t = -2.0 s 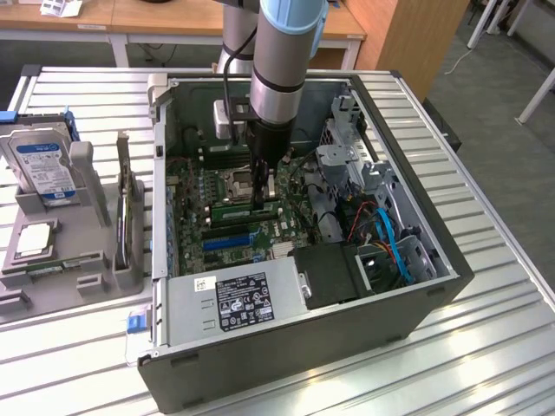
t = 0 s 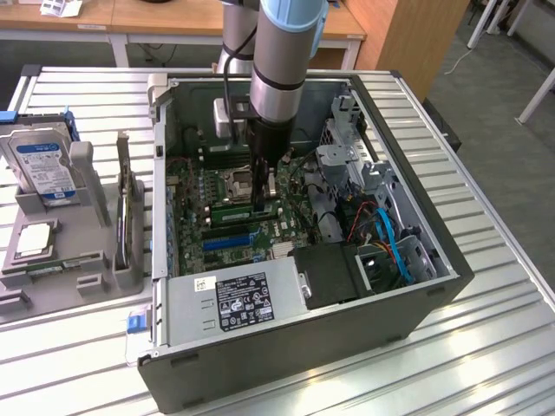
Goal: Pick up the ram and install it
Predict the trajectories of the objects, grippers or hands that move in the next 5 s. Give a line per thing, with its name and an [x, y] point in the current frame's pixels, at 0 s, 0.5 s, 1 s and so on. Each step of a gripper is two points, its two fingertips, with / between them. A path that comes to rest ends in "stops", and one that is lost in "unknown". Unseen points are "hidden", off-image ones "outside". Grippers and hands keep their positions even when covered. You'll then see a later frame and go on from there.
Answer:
black robot gripper: [258, 211]/[258, 204] [259, 206]/[258, 198] [260, 201]/[259, 193] [260, 195]/[259, 188] [261, 190]/[260, 182] [262, 184]/[261, 176] [263, 177]/[261, 170] [263, 171]/[262, 164] [264, 165]/[262, 158] [265, 159]/[263, 152] [266, 154]/[264, 147]

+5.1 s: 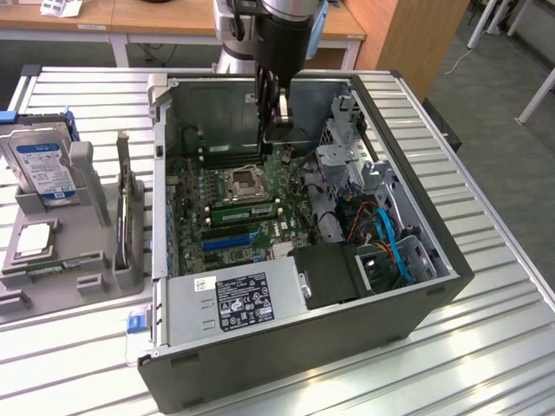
black robot gripper: [266, 153]/[265, 146] [266, 153]/[265, 146] [266, 153]/[265, 146] [266, 153]/[265, 146] [266, 153]/[265, 146] [266, 153]/[265, 146] [266, 152]/[265, 146] [266, 150]/[265, 148] [268, 149]/[267, 147] [274, 149]/[273, 147] [282, 148]/[281, 146]

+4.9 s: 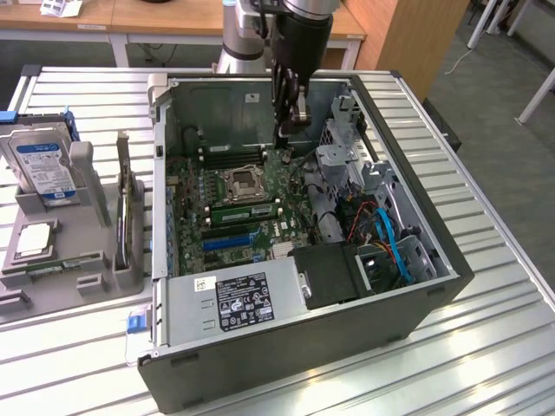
black robot gripper: [281, 148]/[280, 146] [285, 148]/[284, 146] [287, 148]/[287, 146] [287, 151]/[286, 149] [286, 155]/[286, 153] [286, 159]/[285, 157] [285, 162]/[284, 161] [284, 166]/[283, 164] [284, 169]/[283, 168] [283, 173]/[283, 172] [283, 178]/[282, 176]

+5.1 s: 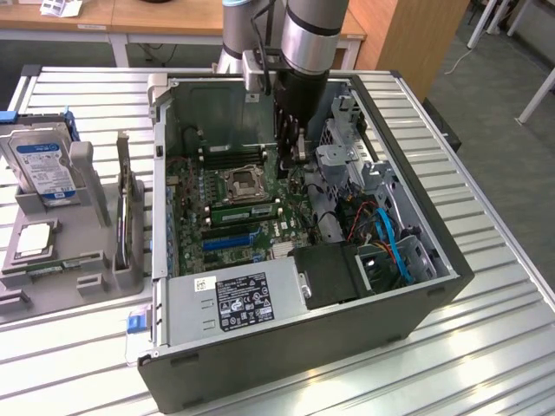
black robot gripper: [283, 179]/[282, 177] [281, 182]/[281, 180] [281, 185]/[280, 183] [280, 188]/[279, 186] [280, 190]/[279, 189] [279, 193]/[279, 191] [279, 195]/[278, 193] [279, 197]/[278, 196] [278, 200]/[277, 198] stops

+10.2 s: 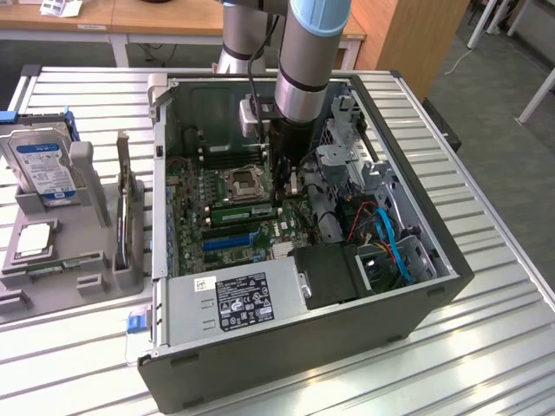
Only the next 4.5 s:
black robot gripper: [277, 207]/[277, 205] [277, 207]/[277, 205] [277, 207]/[277, 206] [277, 208]/[277, 206] [277, 207]/[277, 205] [277, 205]/[277, 203] [278, 203]/[277, 201] [278, 201]/[277, 200] [279, 199]/[278, 197] [279, 195]/[278, 193]

